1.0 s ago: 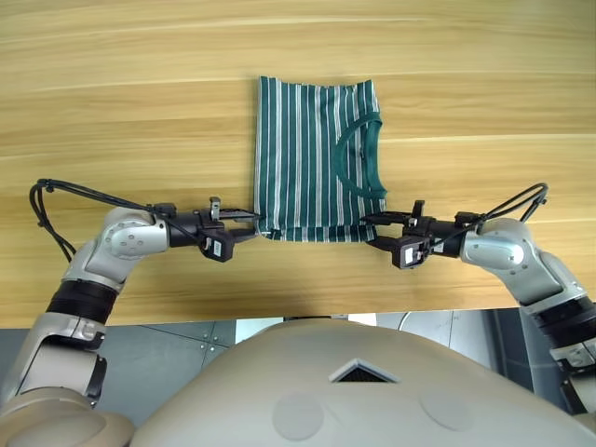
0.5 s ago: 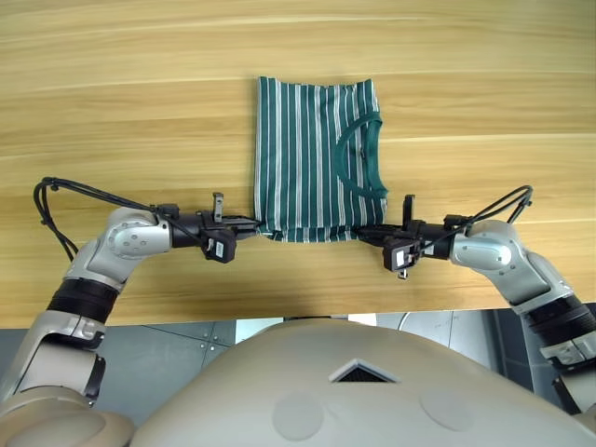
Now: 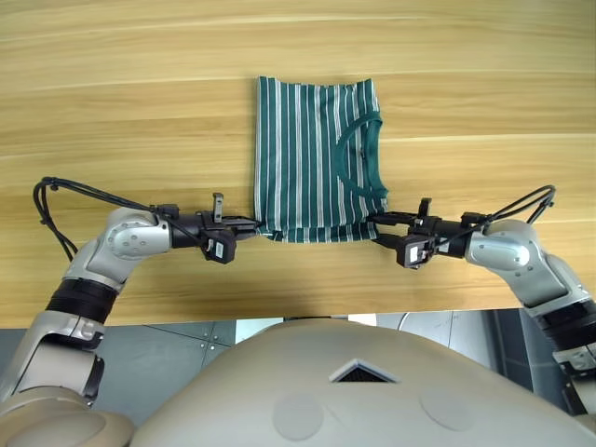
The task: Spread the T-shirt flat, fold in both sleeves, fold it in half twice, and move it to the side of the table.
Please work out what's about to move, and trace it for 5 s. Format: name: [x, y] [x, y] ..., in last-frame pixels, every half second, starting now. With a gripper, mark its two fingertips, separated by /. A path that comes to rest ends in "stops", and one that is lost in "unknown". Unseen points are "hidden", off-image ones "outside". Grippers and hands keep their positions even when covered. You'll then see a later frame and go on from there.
green striped T-shirt: [319, 161] [319, 161] [319, 161] [319, 161] [319, 161] [320, 167] [323, 192] [324, 193] [327, 167] [325, 149] [328, 135]
left gripper: [264, 223]/[263, 227] [264, 223]/[263, 227] [264, 223]/[263, 227] [264, 223]/[263, 228] [265, 223]/[264, 228] [266, 228]/[265, 233] [265, 242]/[264, 248] [259, 229]/[258, 235] [271, 139]/[272, 144] [271, 104]/[278, 111] [244, 56]/[252, 66]
right gripper: [366, 218]/[372, 239] [368, 221]/[370, 244] [369, 204]/[369, 242] [366, 203]/[370, 240] [365, 218]/[371, 235] [370, 226]/[373, 231] [382, 245]/[385, 249] [386, 221]/[387, 225] [387, 150]/[388, 155] [382, 119]/[378, 131] [402, 93]/[394, 111]

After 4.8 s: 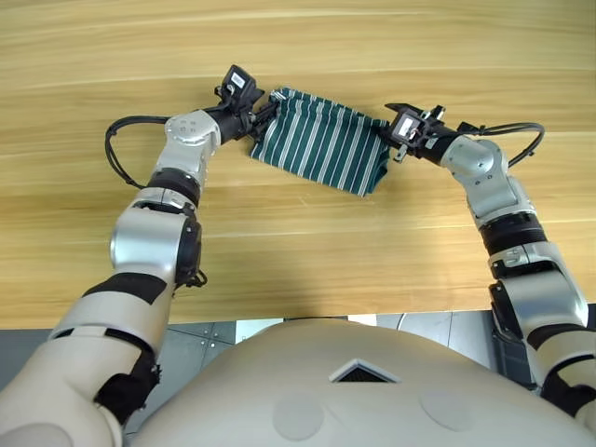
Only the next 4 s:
green striped T-shirt: [323, 142] [336, 125] [336, 125] [336, 125] [336, 125] [494, 116] [531, 139] [562, 157] [562, 157]
left gripper: [264, 91]/[280, 103] [212, 2]/[210, 9] [187, 28]/[188, 36] [165, 51]/[168, 58] [161, 53]/[163, 59] [148, 57]/[150, 61] [146, 76]/[148, 79] [144, 93]/[146, 95] [138, 99]/[141, 100]
right gripper: [385, 105]/[372, 129] [429, 74]/[427, 86] [361, 78]/[358, 93] [306, 86]/[302, 97] [295, 118]/[294, 122] [482, 65]/[480, 67] [497, 29]/[494, 30] [492, 17]/[489, 17] [427, 86]/[424, 87]

